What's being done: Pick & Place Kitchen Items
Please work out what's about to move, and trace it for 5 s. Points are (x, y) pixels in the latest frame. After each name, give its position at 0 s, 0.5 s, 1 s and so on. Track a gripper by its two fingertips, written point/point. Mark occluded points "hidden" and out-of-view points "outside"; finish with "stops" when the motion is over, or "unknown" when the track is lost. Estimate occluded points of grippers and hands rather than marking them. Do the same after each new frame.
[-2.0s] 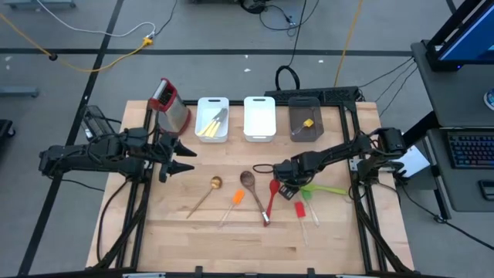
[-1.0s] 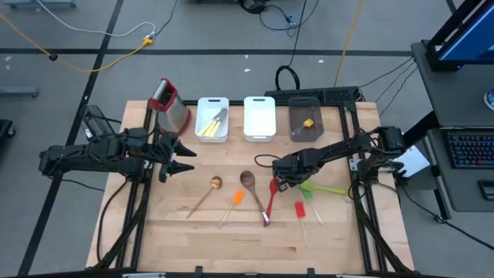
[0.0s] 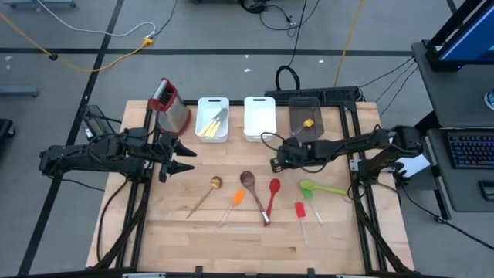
green silicone brush with clear handle: hidden (276, 137) (266, 148) (258, 156) (256, 158) (256, 158) (256, 158) (256, 158) (256, 158) (256, 158) hidden
robot's right gripper: (280, 159)/(282, 159) (275, 137)/(276, 137) (288, 118)/(288, 118) (279, 130)/(279, 130) (263, 148)/(266, 146) (256, 152)/(259, 150) (254, 146)/(258, 144) (257, 145)/(264, 142) (251, 157)/(258, 156) (254, 156)/(260, 155) (253, 162)/(259, 161)

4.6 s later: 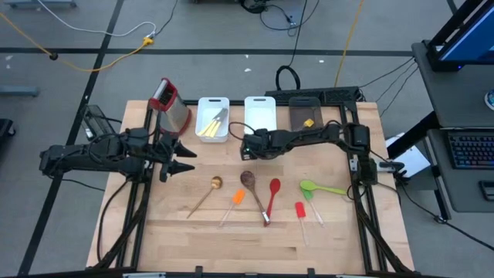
green silicone brush with clear handle: (256, 158) hidden hidden hidden hidden hidden hidden hidden hidden (272, 161) (272, 163)
robot's right gripper: (253, 154)/(260, 153) (252, 162)/(259, 161) (250, 158)/(256, 157) (256, 162)/(261, 161) (265, 169)/(267, 169) (271, 171)/(274, 171) (269, 170)/(272, 169) (265, 165)/(274, 163) (262, 161)/(274, 160) (263, 159)/(274, 158) (272, 165)/(280, 164)

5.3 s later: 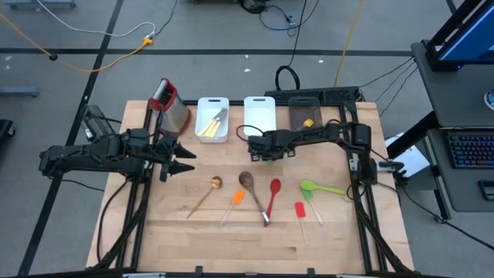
green silicone brush with clear handle: (272, 165) (272, 169) (272, 161) hidden hidden (308, 116) (307, 117) (306, 120) (304, 124) stops
robot's right gripper: (277, 166)/(280, 165) (278, 165)/(279, 164) (267, 155)/(268, 155) (261, 132)/(262, 132) (296, 100)/(297, 100) (313, 94)/(314, 94) (308, 103)/(308, 103) (306, 109)/(307, 110) (303, 108)/(308, 109) (297, 103)/(302, 104) (290, 117)/(291, 117)

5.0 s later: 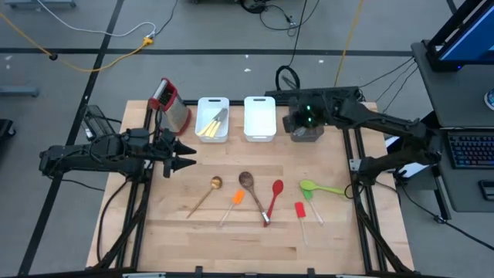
robot's left gripper: (197, 152)/(196, 162) (197, 150)/(197, 159) (196, 147)/(197, 156) (196, 147)/(197, 156) (196, 147)/(197, 156) (195, 141)/(198, 151) stops
robot's right gripper: (290, 119)/(290, 119) (286, 155)/(286, 155) (307, 175)/(307, 175) (311, 187)/(313, 183) (308, 203)/(317, 195) (303, 202)/(313, 197) (302, 199)/(312, 195) (306, 198)/(317, 194) (306, 194)/(316, 192) (310, 191)/(314, 191) (311, 192)/(312, 191)

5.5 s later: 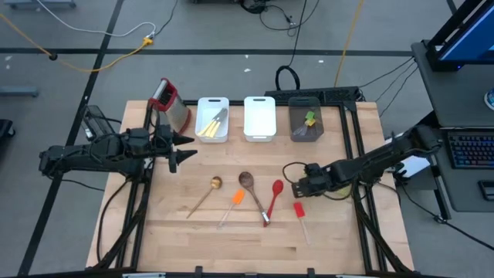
green spatula with clear handle: hidden hidden (284, 140) (301, 112) (307, 112) (303, 117) (301, 118) stops
robot's right gripper: (304, 192)/(305, 191) (282, 182)/(283, 182) (282, 127)/(282, 126) (306, 97)/(307, 97) (309, 100)/(310, 101) (307, 105)/(308, 106) (306, 105)/(309, 107) (306, 104)/(309, 108) (306, 104)/(309, 108) (305, 103)/(310, 108) (300, 100)/(305, 105)

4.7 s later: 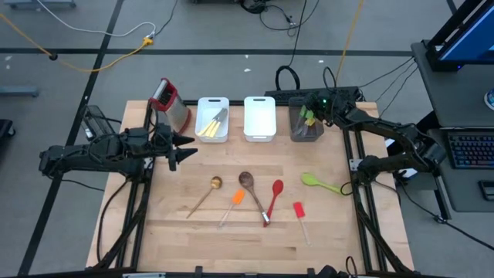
robot's right gripper: (305, 103)/(310, 108) (294, 101)/(297, 104) (277, 134)/(277, 134) (281, 176)/(281, 176) (297, 197)/(297, 197) (301, 204)/(301, 204) (304, 214)/(304, 214) (301, 213)/(301, 213) (303, 213)/(305, 212) (299, 212)/(306, 208) (296, 213)/(309, 207)

